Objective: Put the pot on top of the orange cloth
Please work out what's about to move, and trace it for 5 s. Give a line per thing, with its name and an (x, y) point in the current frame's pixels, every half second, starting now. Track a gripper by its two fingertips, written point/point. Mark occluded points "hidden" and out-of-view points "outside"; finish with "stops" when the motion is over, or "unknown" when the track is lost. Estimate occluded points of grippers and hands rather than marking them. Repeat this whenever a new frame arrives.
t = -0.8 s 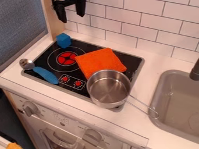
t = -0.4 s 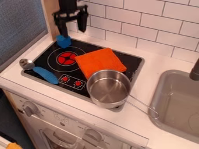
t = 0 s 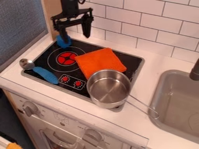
steel pot with wire handle: (110, 89) (110, 89) (110, 89) (110, 89) (110, 89) (111, 89) (112, 88) (113, 87) (111, 69) (109, 52) (104, 54)
black robot gripper: (67, 43)/(88, 38) (67, 59)/(91, 56) (67, 73)/(94, 71) (71, 82)/(98, 82) (79, 90)/(104, 89) (82, 90)/(101, 89) (86, 90)/(99, 89) (89, 90)/(96, 89) (89, 74)/(94, 73) (87, 58)/(92, 56) (84, 60)/(89, 57)

